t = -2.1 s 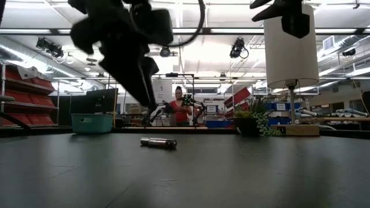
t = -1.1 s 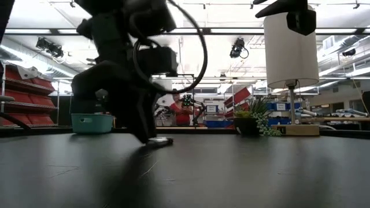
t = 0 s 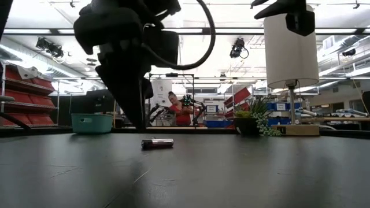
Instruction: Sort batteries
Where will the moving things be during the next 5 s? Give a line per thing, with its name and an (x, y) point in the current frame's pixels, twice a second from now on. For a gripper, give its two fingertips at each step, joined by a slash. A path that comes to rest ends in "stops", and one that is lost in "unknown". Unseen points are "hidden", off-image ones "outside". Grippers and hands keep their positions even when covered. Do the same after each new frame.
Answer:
dark red and black battery: (157, 143) (157, 143) (158, 139) (164, 113) (137, 95) (107, 98) hidden hidden hidden hidden hidden
left gripper: (141, 131)/(145, 128) (161, 130)/(164, 128) (163, 142)/(163, 139) (169, 115)/(171, 113) (139, 97)/(141, 96) (106, 100)/(108, 99) (98, 116)/(101, 116) (107, 112)/(112, 110) (119, 103)/(126, 98) (131, 93)/(139, 87) (141, 100)/(155, 92)

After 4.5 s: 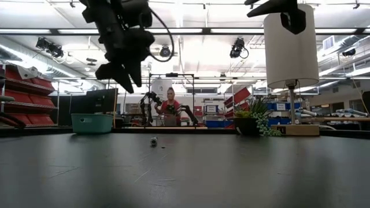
silver battery: (154, 142) (154, 142) (154, 142) (154, 142) (154, 142) (151, 139) (139, 104) (106, 76) (91, 82) (95, 102) hidden
left gripper: (131, 93)/(139, 87) (141, 100)/(155, 92) (148, 110)/(167, 101) (147, 128)/(166, 125) (145, 142)/(164, 140) (147, 141)/(159, 140) (136, 105)/(143, 105) (104, 77)/(110, 77) (89, 83)/(93, 82) (94, 110)/(99, 109) (95, 122)/(102, 120)
right gripper: (247, 15)/(245, 3) (255, 21)/(255, 9) (262, 27)/(264, 14) outside outside outside outside outside (228, 20)/(228, 12) (217, 29)/(215, 21) (216, 27)/(214, 19)

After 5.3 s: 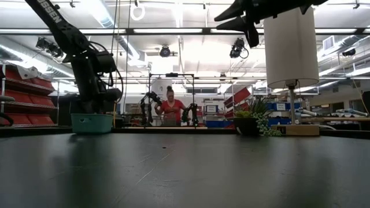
left gripper: (94, 122)/(103, 120) (121, 87)/(127, 84) (136, 61)/(139, 57) (133, 47)/(136, 44) (131, 34)/(133, 31) (125, 46)/(127, 42) (120, 64)/(122, 61) (115, 84)/(118, 81) (111, 104)/(113, 101) (98, 111)/(101, 108) (101, 102)/(104, 99)
right gripper: (216, 28)/(214, 20) (221, 21)/(220, 14) (231, 19)/(232, 14) (250, 26)/(251, 22) (269, 33)/(270, 30) (281, 74)/(281, 71) (285, 72)/(285, 69) (288, 59)/(288, 56) (290, 46)/(291, 43) (292, 57)/(293, 53) (287, 55)/(288, 52)

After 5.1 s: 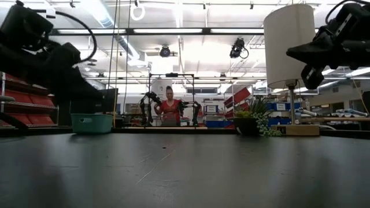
left gripper: (103, 100)/(105, 97) (101, 70)/(103, 66) (100, 60)/(101, 56) stops
right gripper: (286, 54)/(287, 51) (285, 55)/(286, 52) (297, 43)/(300, 40) (301, 40)/(303, 36) stops

